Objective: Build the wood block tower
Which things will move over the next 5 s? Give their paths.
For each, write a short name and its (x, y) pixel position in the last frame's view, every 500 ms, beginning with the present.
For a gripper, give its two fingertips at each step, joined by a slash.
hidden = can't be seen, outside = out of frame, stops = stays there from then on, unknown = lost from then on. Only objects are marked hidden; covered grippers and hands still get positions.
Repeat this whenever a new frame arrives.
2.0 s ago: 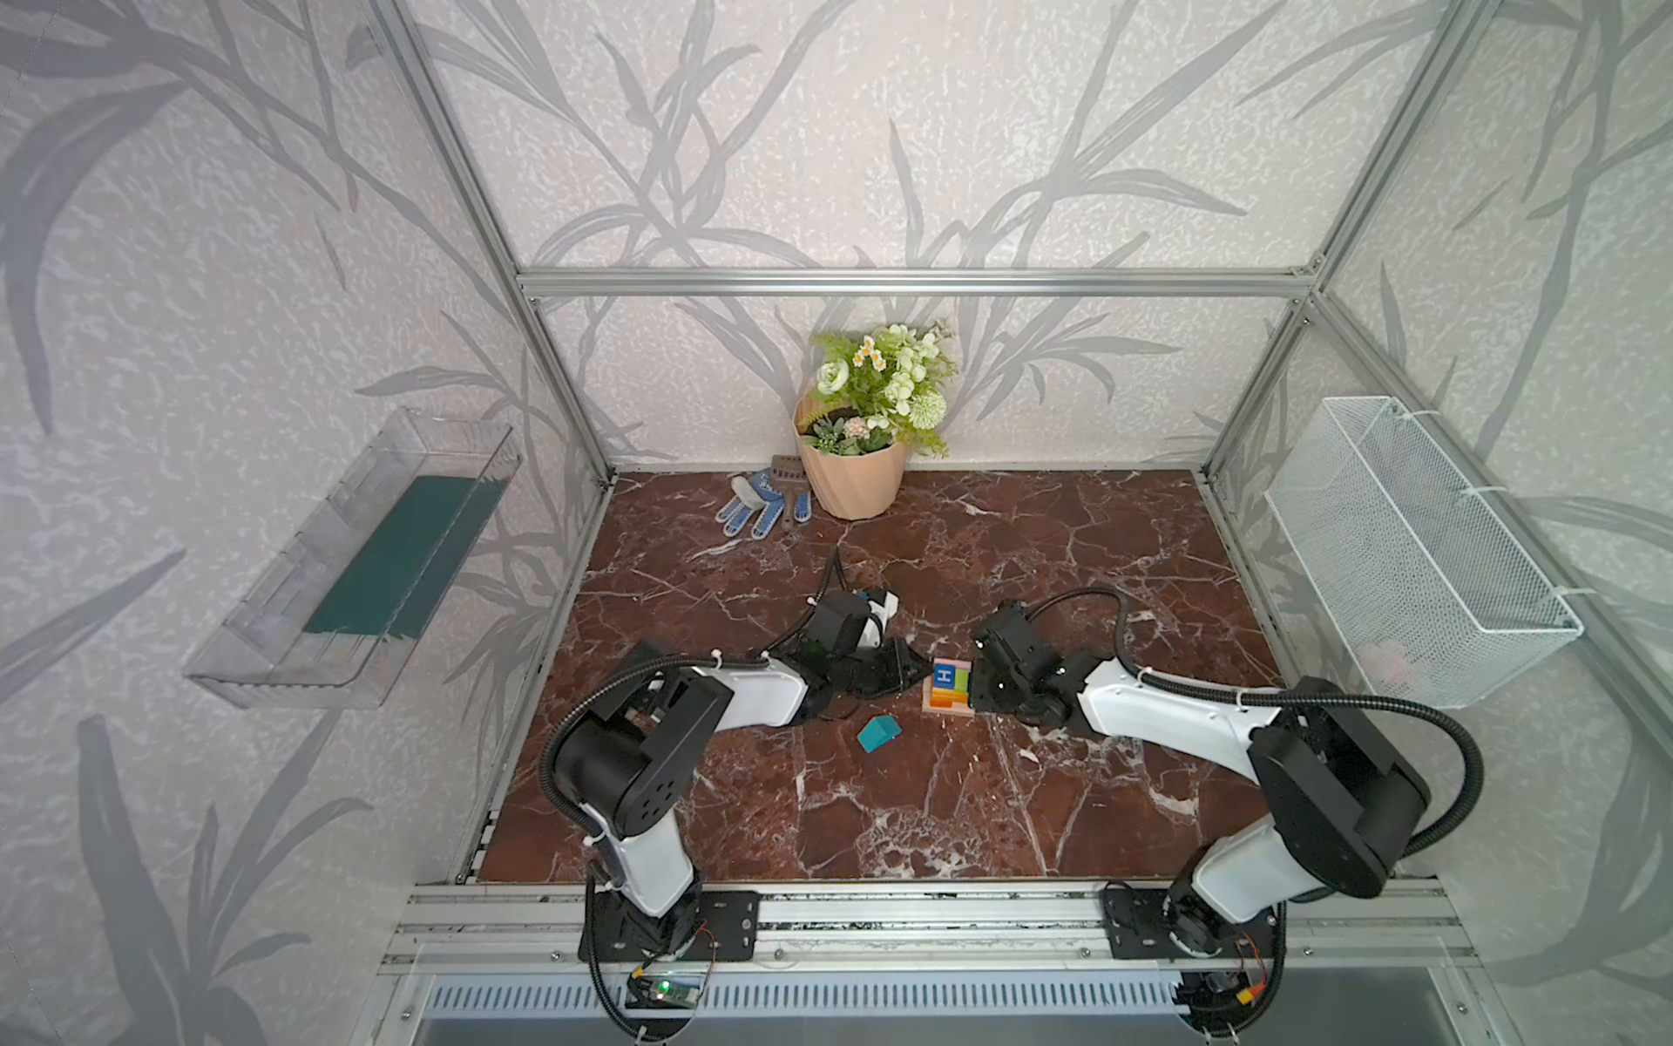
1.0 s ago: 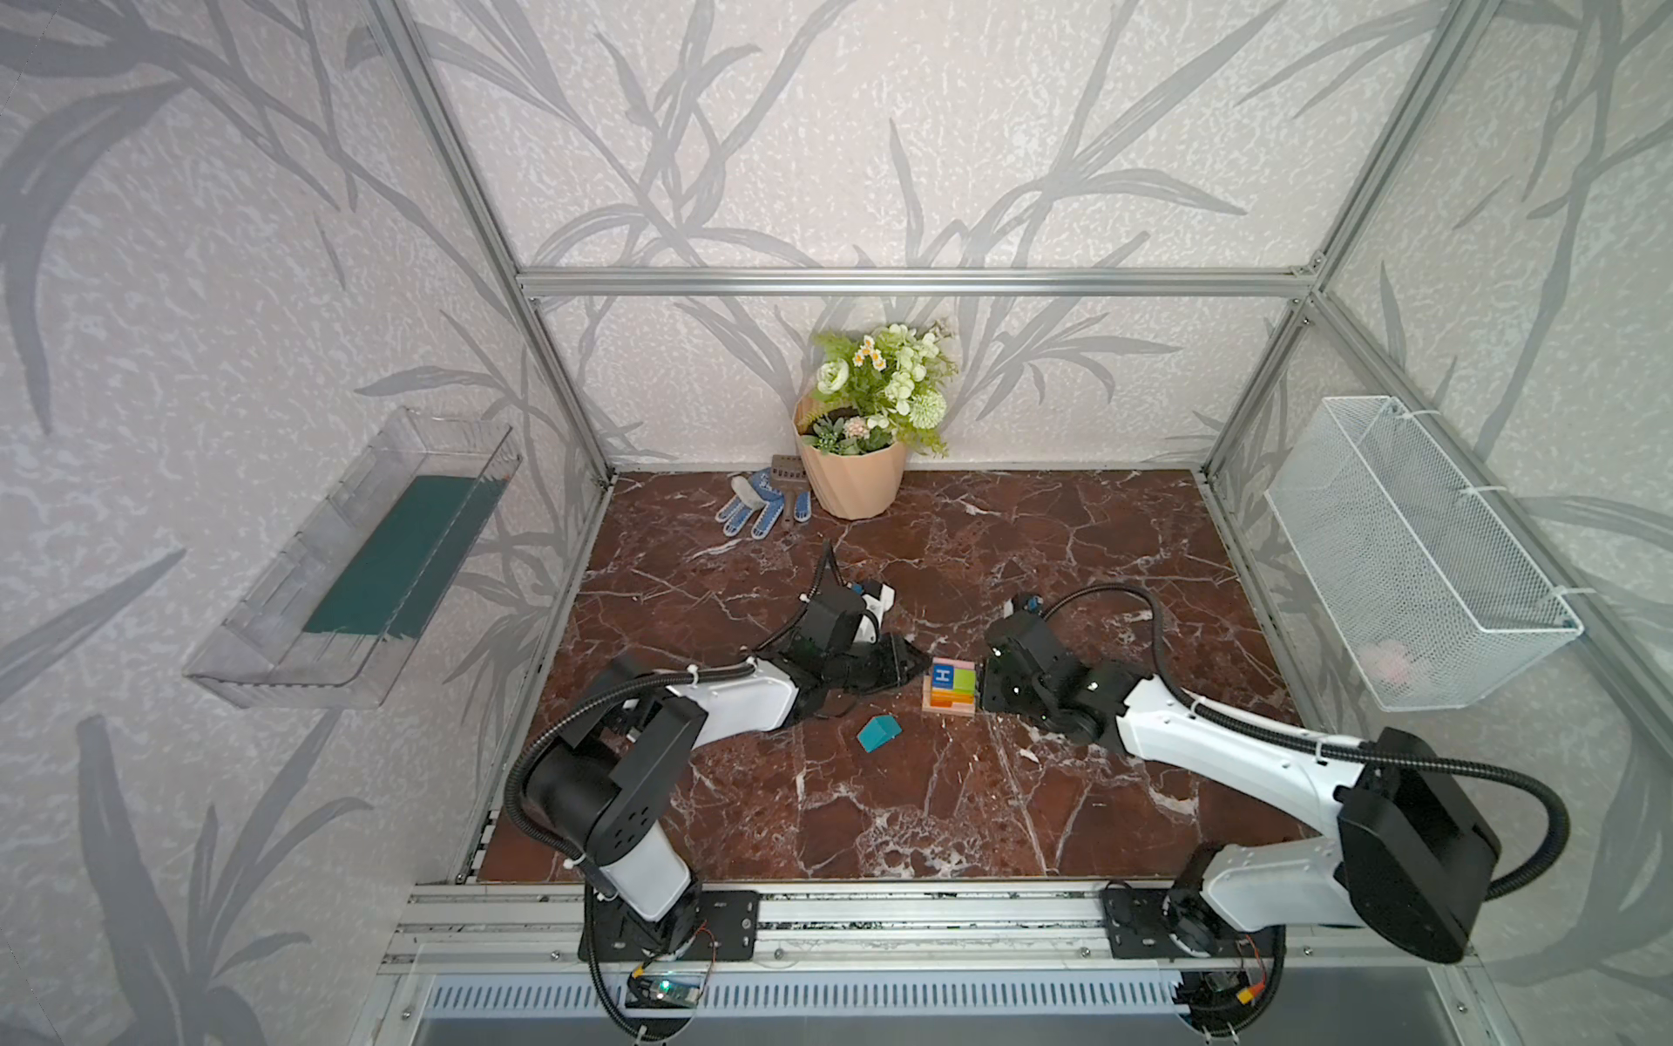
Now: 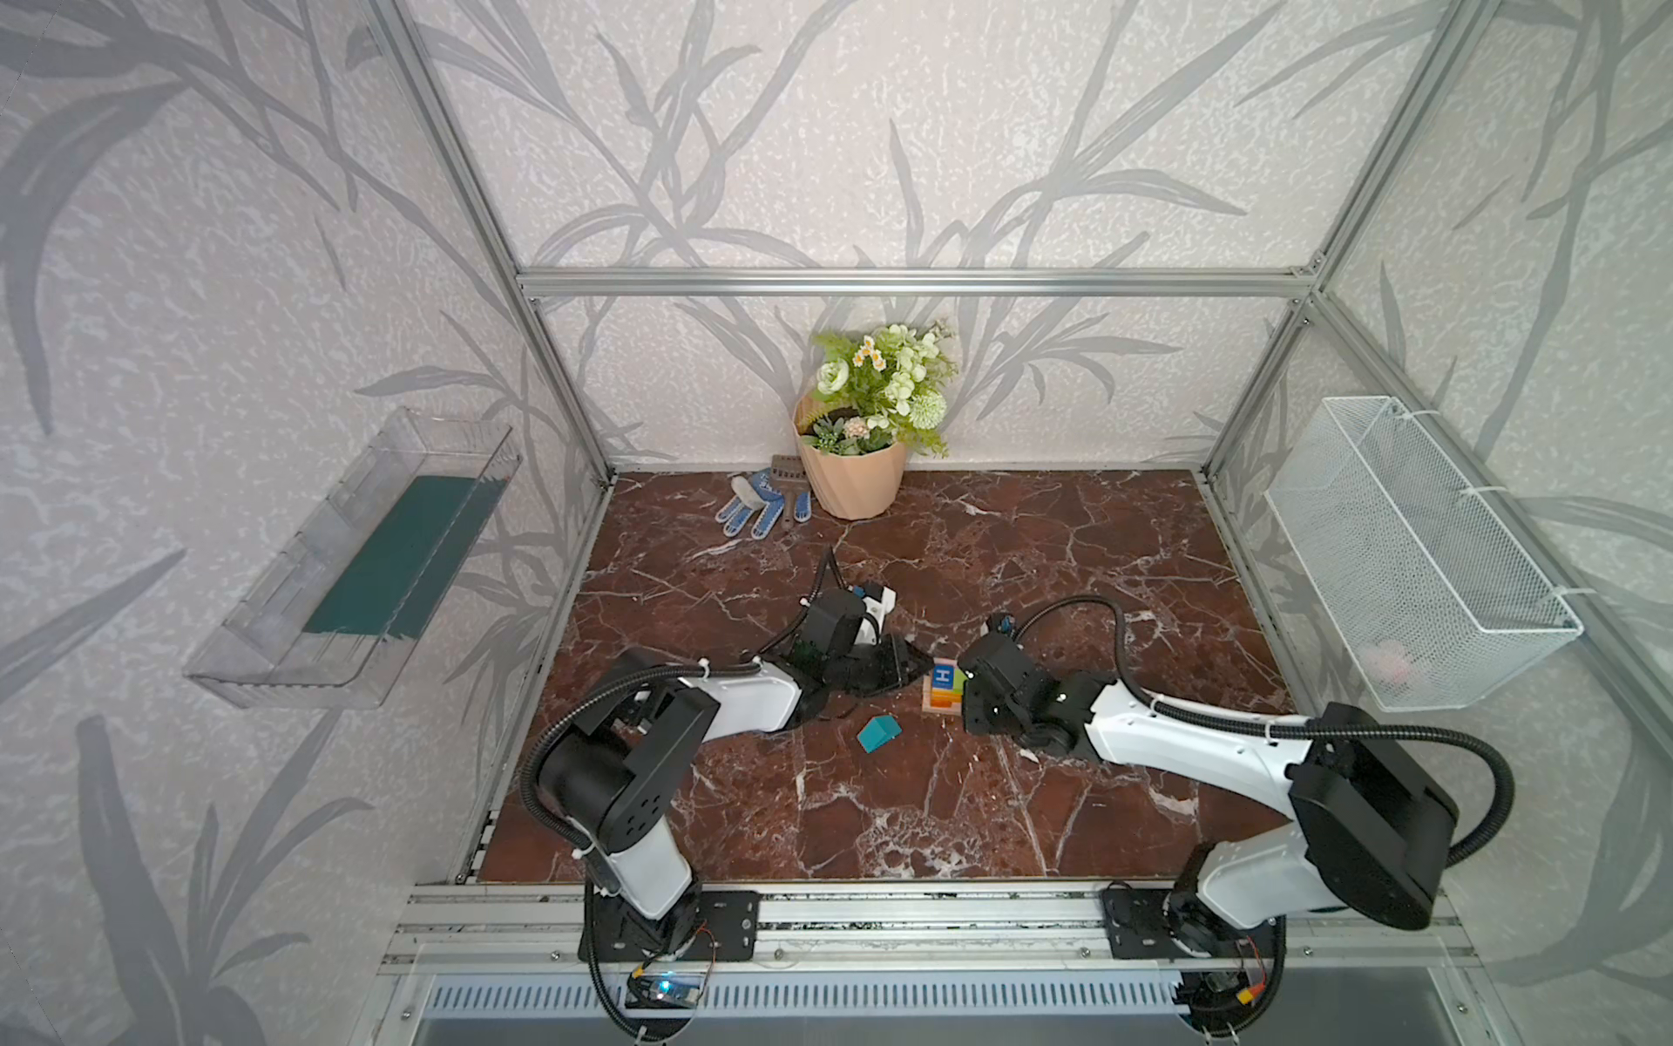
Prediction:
robot's left gripper: (928, 664)/(934, 662) (927, 663)/(934, 661) (928, 662)/(934, 660) (894, 642)/(904, 639) (687, 655)/(735, 639) stops
robot's right gripper: (967, 701)/(985, 701) (965, 697)/(982, 698) (962, 694)/(979, 695) (956, 681)/(985, 682) (897, 623)/(937, 618) (845, 614)/(872, 607) (873, 623)/(897, 617) (904, 620)/(935, 615) (855, 623)/(890, 614) (883, 609)/(917, 605) (906, 594)/(941, 593)

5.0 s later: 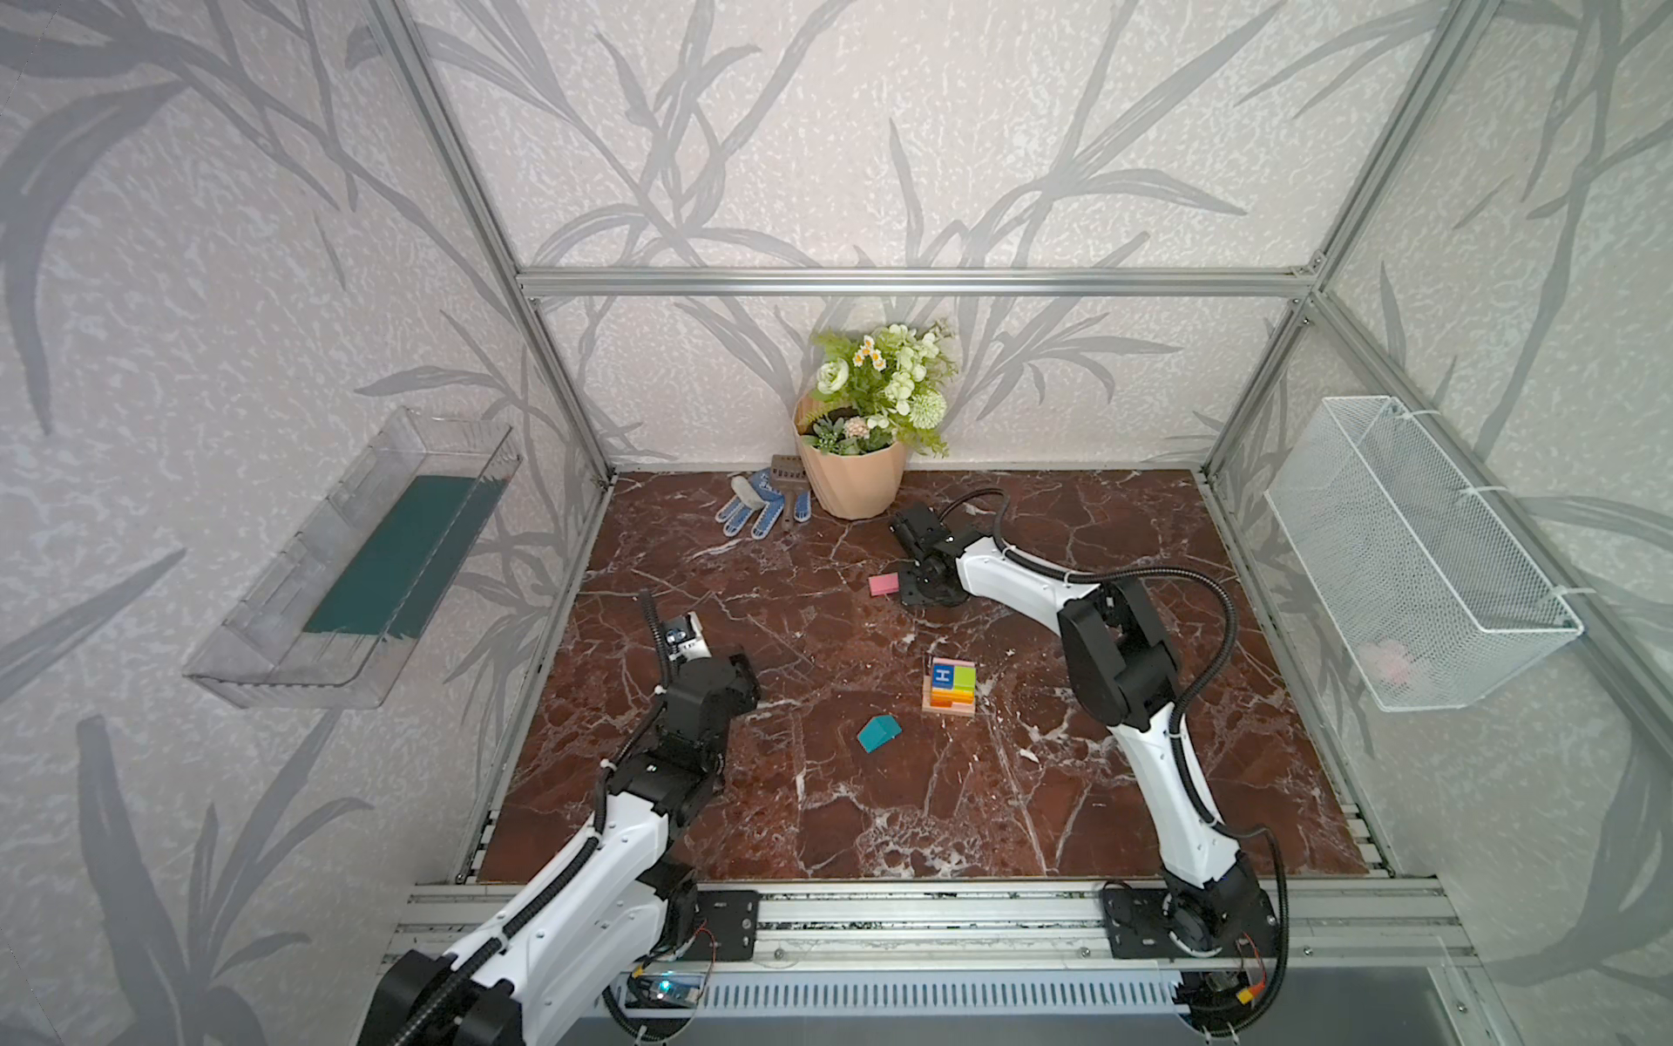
robot's right gripper: (906, 594)/(941, 593) (868, 605)/(909, 600) (858, 597)/(902, 592) (867, 597)/(912, 587) (866, 595)/(911, 581) (871, 589)/(908, 575) (875, 588)/(905, 576) (894, 593)/(926, 582) (939, 607)/(977, 604) (941, 650)/(981, 651) (947, 655)/(988, 660)

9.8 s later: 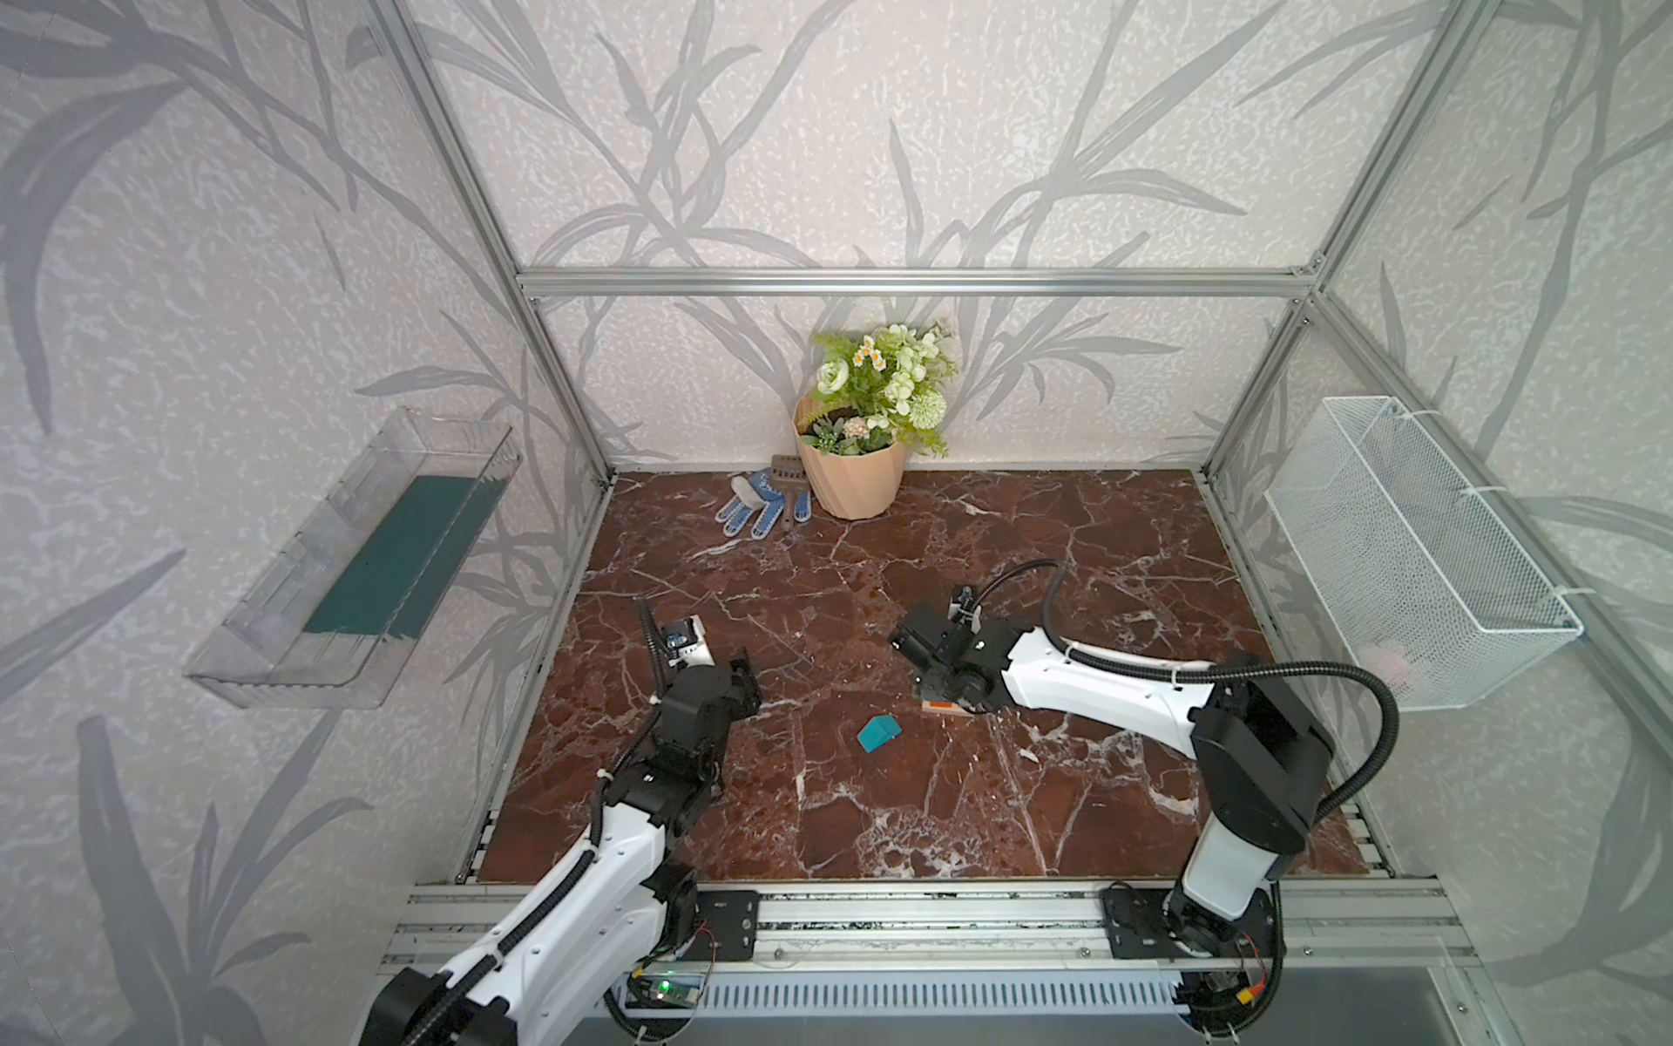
teal roof block: (878, 732) (878, 732) (878, 732) hidden hidden hidden hidden (869, 727) hidden (831, 735) hidden
robot's right gripper: (930, 672)/(981, 677) (902, 680)/(962, 673) (877, 750)/(931, 730) (883, 764)/(913, 750) (861, 737)/(892, 724) (849, 723)/(890, 704) (844, 746)/(885, 729) (830, 776)/(871, 749) (838, 753)/(886, 719) (824, 767)/(862, 733) (813, 783)/(842, 752)

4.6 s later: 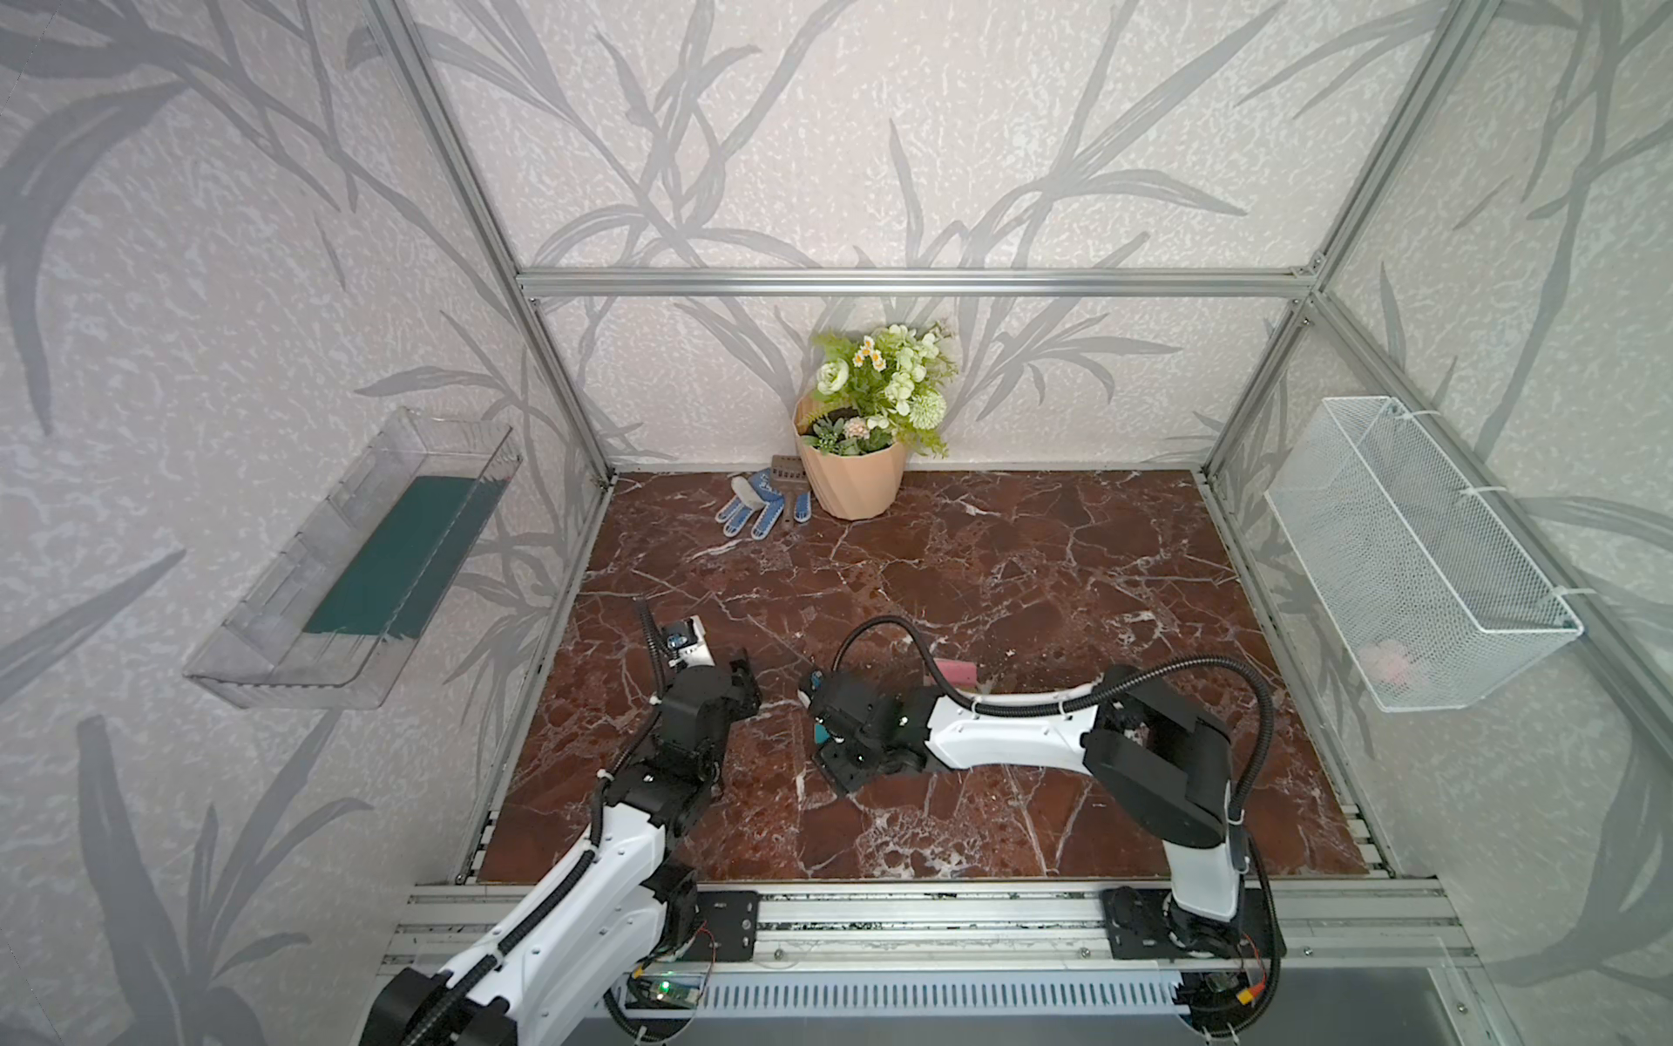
teal roof block: (831, 735) hidden hidden hidden hidden (840, 720) (886, 676) (928, 650) (943, 655) stops
robot's right gripper: (819, 771)/(852, 740) (815, 777)/(845, 743) (812, 746)/(843, 708) (811, 743)/(828, 719) (819, 748)/(829, 733) (840, 728)/(852, 711) (882, 726)/(890, 704) (939, 652)/(944, 631) (958, 661)/(960, 643) (957, 679)/(958, 662) (953, 678)/(954, 660)

